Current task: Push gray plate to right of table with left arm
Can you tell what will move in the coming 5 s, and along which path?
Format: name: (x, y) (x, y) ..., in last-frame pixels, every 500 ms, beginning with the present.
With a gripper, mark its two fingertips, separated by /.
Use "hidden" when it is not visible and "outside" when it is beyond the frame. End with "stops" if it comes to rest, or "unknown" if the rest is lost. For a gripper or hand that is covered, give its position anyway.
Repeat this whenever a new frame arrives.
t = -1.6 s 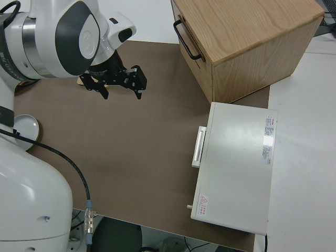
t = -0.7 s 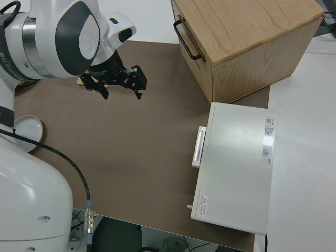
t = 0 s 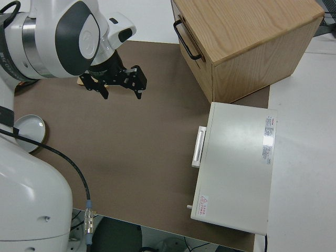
gray plate: (28, 134) (32, 134) (38, 135) (45, 137) (57, 137) (71, 137) (85, 137) (99, 142) (108, 145) (107, 144) (102, 141)
left gripper: (19, 131)/(17, 134) (22, 131)/(21, 135) (32, 132)/(31, 136) (42, 134)/(41, 138) (54, 134)/(53, 138) (66, 134)/(66, 138) (79, 134)/(78, 139) (93, 139)/(92, 143) (102, 141)/(101, 145) (97, 135)/(97, 140) (84, 124)/(84, 130)

